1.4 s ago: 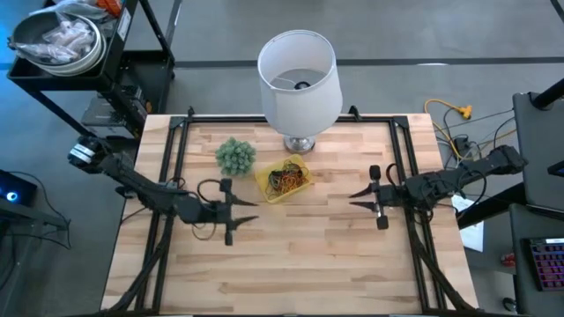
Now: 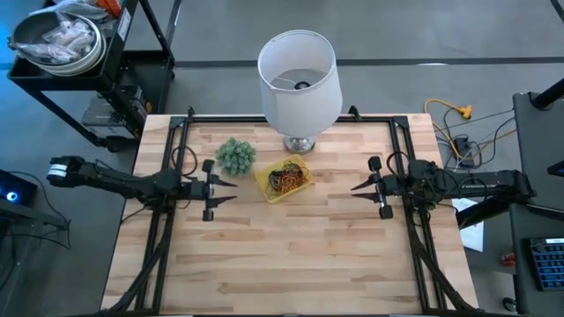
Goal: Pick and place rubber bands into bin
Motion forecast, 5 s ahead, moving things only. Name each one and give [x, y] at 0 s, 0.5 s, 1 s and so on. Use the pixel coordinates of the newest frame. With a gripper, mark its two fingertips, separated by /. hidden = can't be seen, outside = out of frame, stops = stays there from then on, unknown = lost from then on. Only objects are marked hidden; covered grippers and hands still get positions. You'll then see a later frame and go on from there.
robot's left gripper: [238, 186]/[237, 195] [234, 185]/[234, 194] [233, 183]/[233, 192] [231, 179]/[231, 188] [231, 187]/[231, 196] [224, 187]/[223, 195] [224, 192]/[223, 200] stops

